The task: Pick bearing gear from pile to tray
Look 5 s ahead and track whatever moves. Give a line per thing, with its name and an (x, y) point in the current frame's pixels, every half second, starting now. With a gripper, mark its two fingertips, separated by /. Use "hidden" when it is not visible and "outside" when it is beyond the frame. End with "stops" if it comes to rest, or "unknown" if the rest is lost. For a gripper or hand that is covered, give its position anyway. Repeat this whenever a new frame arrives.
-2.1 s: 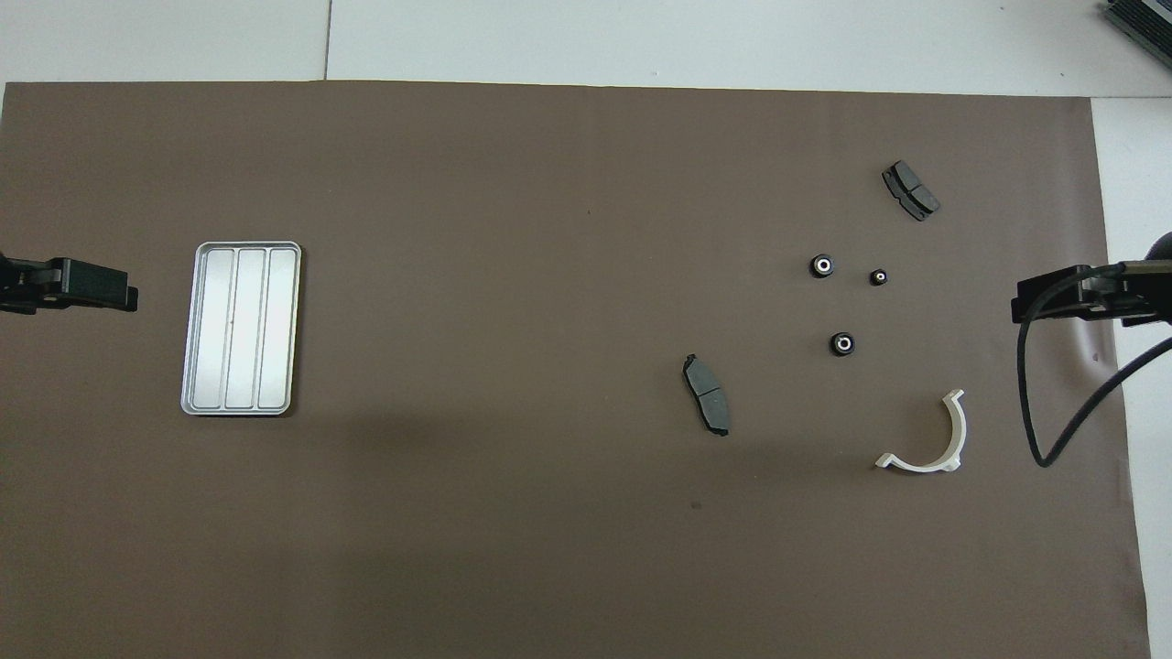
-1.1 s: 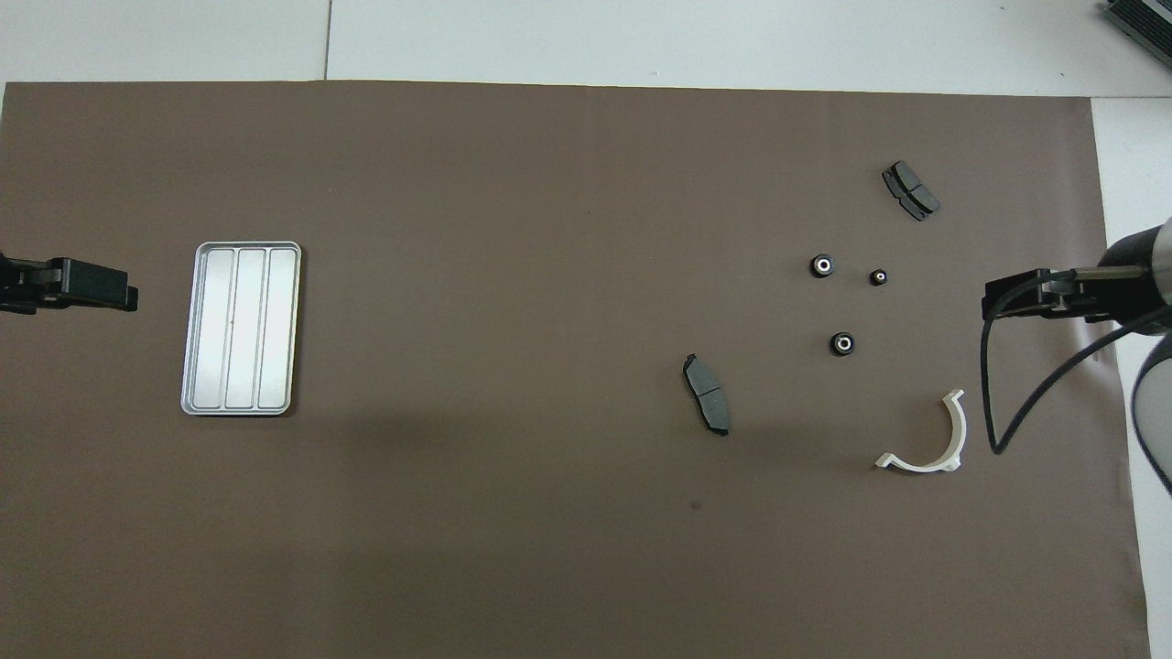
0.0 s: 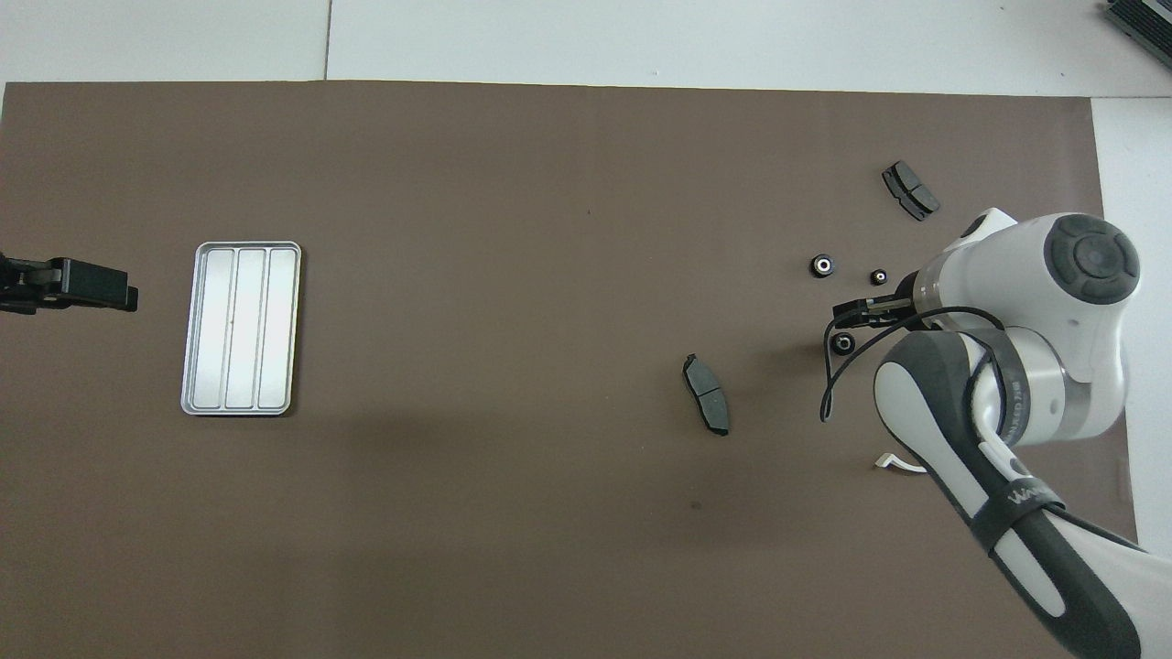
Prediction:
robot's right gripper: (913, 312)/(846, 318) (892, 324)/(829, 330) (884, 335)/(824, 345) (872, 335)/(824, 343) (865, 340)/(823, 347) (861, 342)/(825, 348) (855, 344)/(829, 348) (854, 345)/(832, 348) (833, 317)/(808, 318) (730, 321)/(705, 318) (620, 341)/(596, 335)

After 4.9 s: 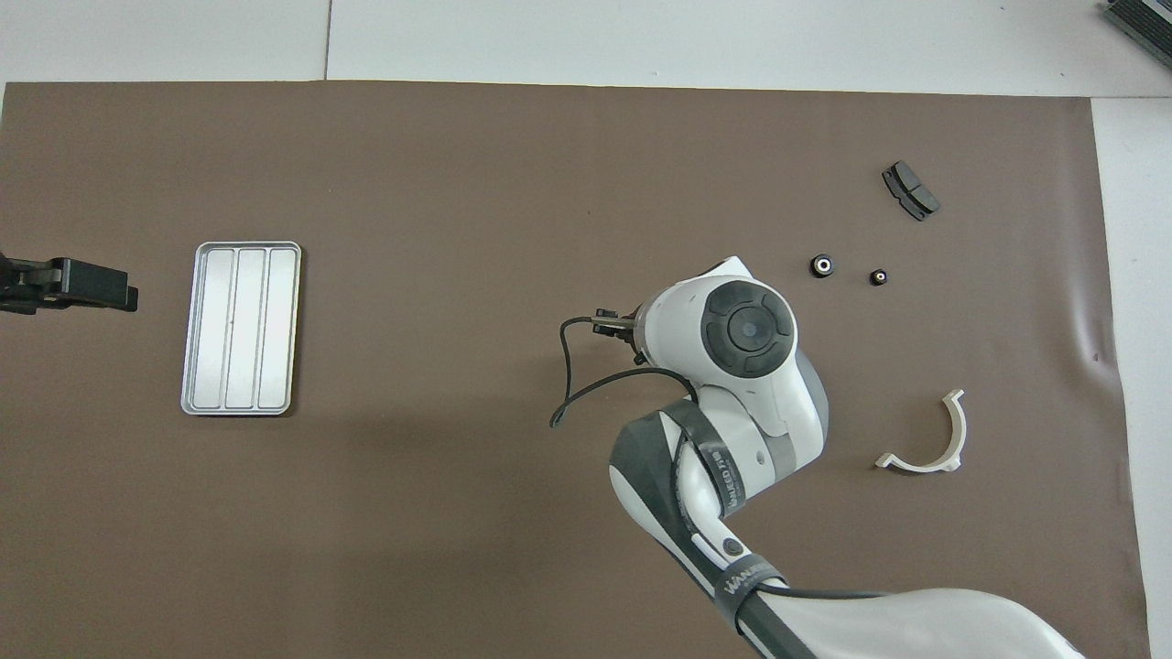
robot's left gripper: (125, 298)/(28, 301) (125, 298)/(28, 301) (150, 298)/(54, 298) (201, 301)/(106, 296) (333, 304)/(242, 303) (469, 307)/(388, 312) (555, 320)/(482, 327) (587, 298)/(521, 306) (593, 324)/(529, 330) (595, 339)/(533, 344) (589, 347)/(547, 350)
robot's right gripper: (647, 333)/(623, 328) (567, 350)/(544, 344) (579, 353)/(550, 345) (649, 322)/(585, 305) (789, 263)/(721, 256) (874, 251)/(809, 261) (857, 261)/(796, 272) (846, 263)/(797, 272) (844, 264)/(807, 271) stops

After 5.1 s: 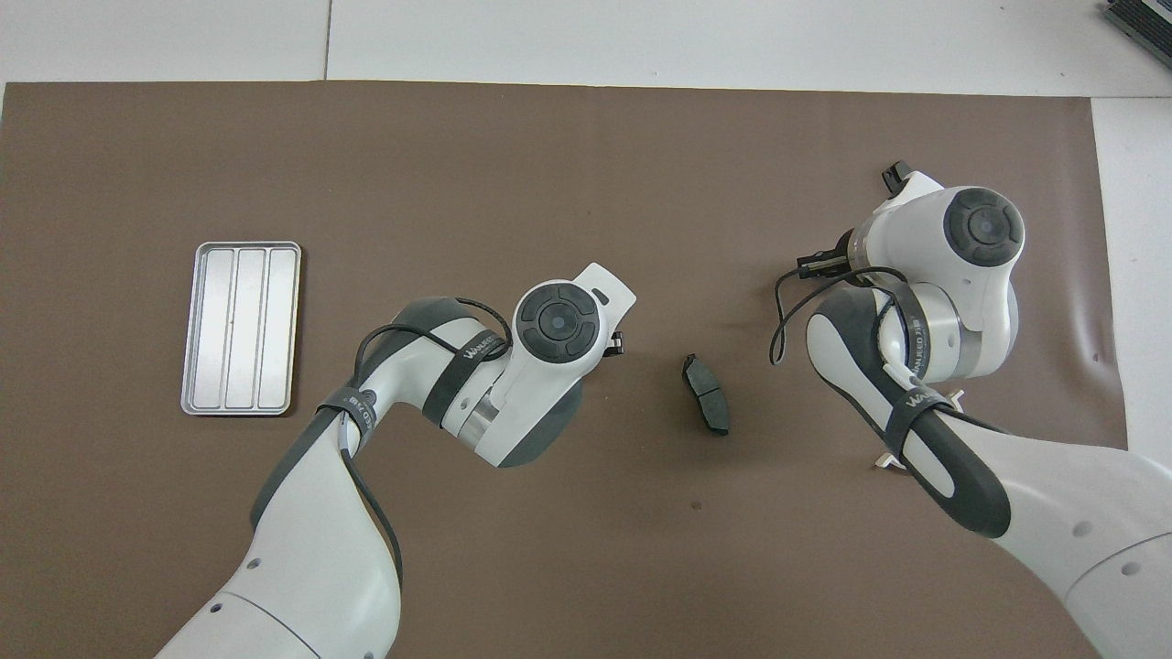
robot's left gripper: (587, 347)/(548, 350) (579, 347)/(555, 349) (565, 330)/(542, 333) (477, 276)/(454, 280) (349, 258)/(323, 259) (265, 277)/(240, 275) (266, 289)/(232, 286) (307, 281)/(257, 277) (427, 294)/(376, 295) (519, 309)/(474, 318) (594, 330)/(550, 340)
robot's right gripper: (836, 262)/(814, 265) (841, 256)/(819, 259) (814, 268)/(790, 269) (728, 298)/(704, 297) (631, 337)/(607, 335) (603, 352)/(580, 350) (619, 352)/(568, 347) (665, 319)/(602, 307) (790, 265)/(723, 257) (895, 249)/(829, 259) (924, 259)/(865, 280)

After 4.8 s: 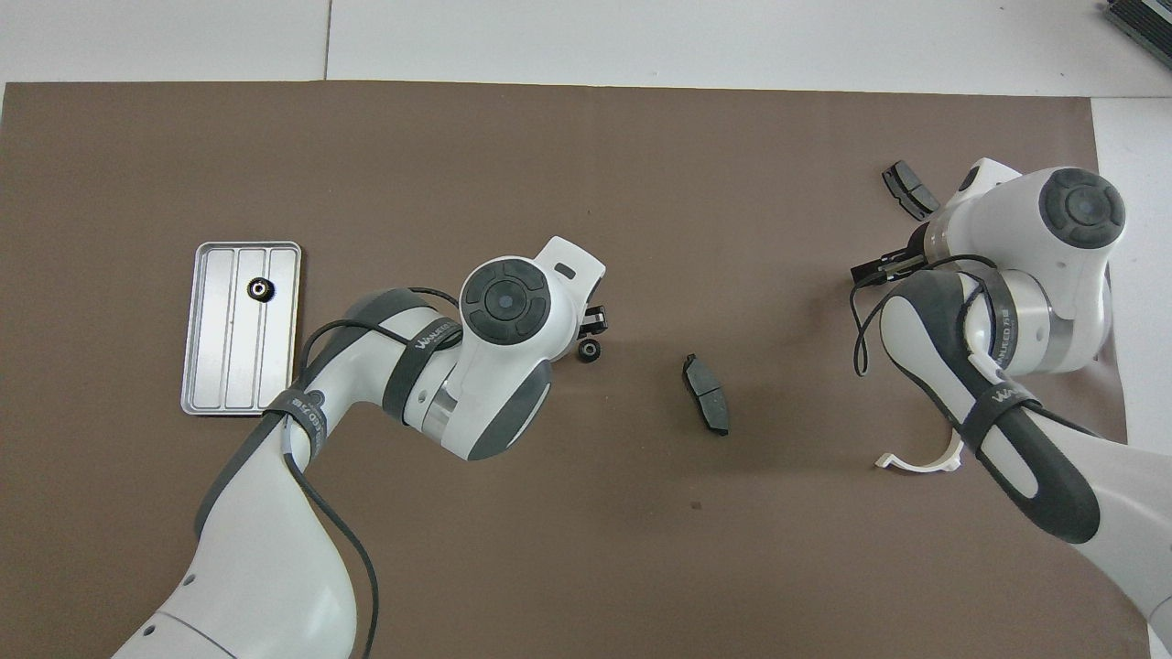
black bearing gear: (590, 350) hidden hidden hidden hidden hidden hidden (363, 265) (270, 295) (238, 330) (234, 338)
robot's left gripper: (577, 327)/(534, 336) (607, 341)/(564, 350) (620, 353)/(578, 363) (615, 339)/(577, 348) (603, 332)/(571, 339) (597, 333)/(576, 338) (528, 286)/(507, 292) (376, 252)/(353, 254) (274, 277)/(251, 276) (246, 320)/(225, 316) (248, 326)/(219, 321)
robot's right gripper: (927, 254)/(865, 274) (909, 264)/(855, 282) (898, 266)/(857, 280) (893, 270)/(863, 280) (893, 270)/(864, 280) (892, 272)/(863, 280) (893, 272)/(864, 281) (892, 273)/(865, 281) (889, 274)/(870, 279) (887, 274)/(872, 278) (873, 268)/(857, 270)

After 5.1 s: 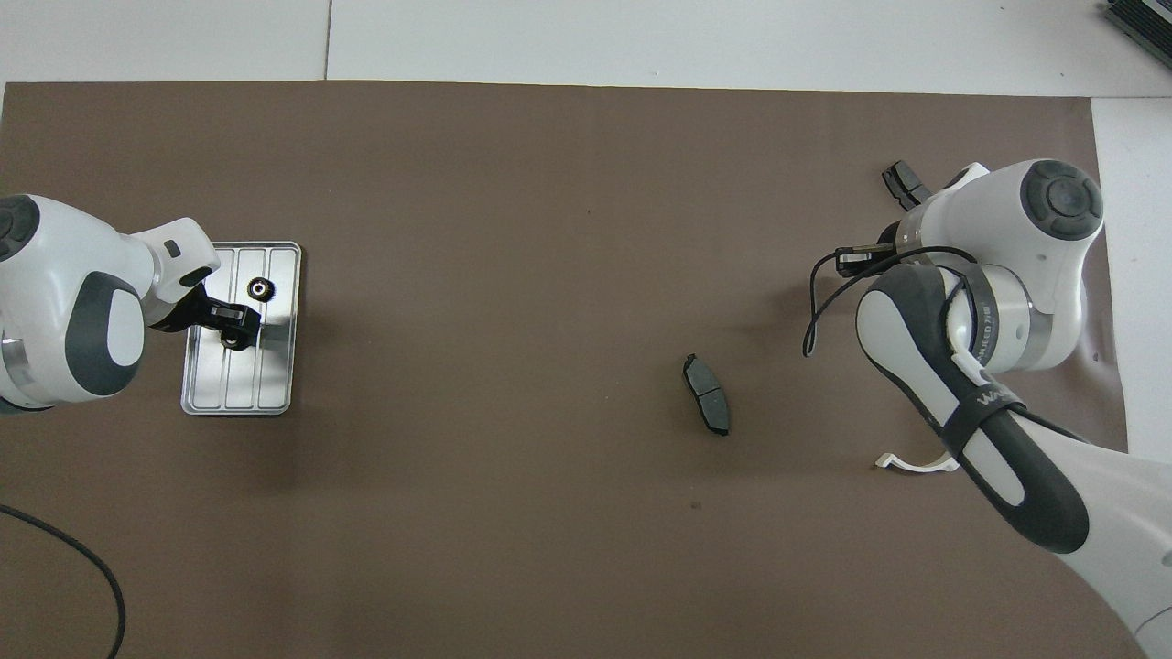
robot's left gripper: (252, 325)/(214, 319) (289, 282)/(233, 279) (418, 277)/(362, 285) (484, 281)/(438, 292) (514, 275)/(481, 284) (552, 295)/(521, 304) (586, 319)/(555, 328) (598, 336)/(568, 344) stops
robot's right gripper: (860, 268)/(844, 268) (749, 290)/(732, 288) (634, 329)/(617, 325) (599, 346)/(583, 343) (619, 348)/(565, 337) (688, 321)/(622, 308) (785, 286)/(716, 279) (871, 265)/(803, 262) (935, 254)/(867, 250) (1002, 224)/(924, 219) (1094, 270)/(1001, 261)

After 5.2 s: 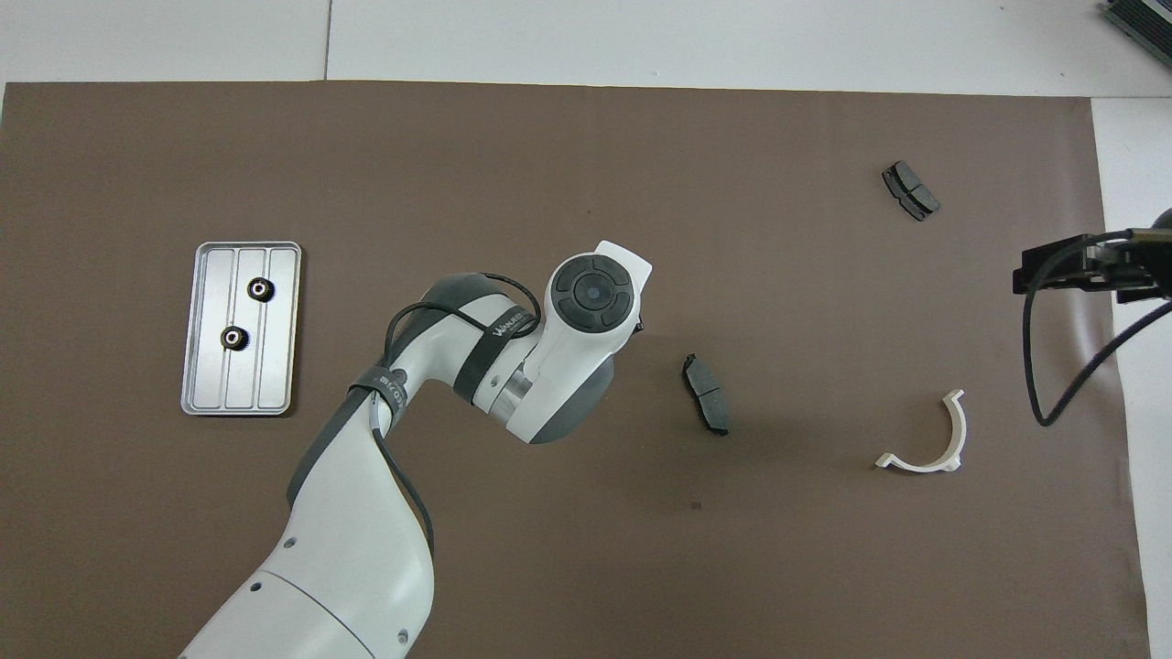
robot's left gripper: (600, 335)/(576, 343) (595, 337)/(580, 342) (549, 303)/(533, 308) (408, 258)/(391, 261) (277, 285)/(259, 285) (236, 318)/(219, 316) (256, 330)/(239, 328) (275, 338)/(255, 336) (276, 324)/(226, 319) (208, 278)/(140, 272) (200, 291)/(102, 282)
robot's right gripper: (1123, 291)/(1025, 282) (1158, 312)/(1053, 304) (1158, 316)/(1052, 308) (1146, 321)/(1041, 314) (1142, 323)/(1038, 316) stops

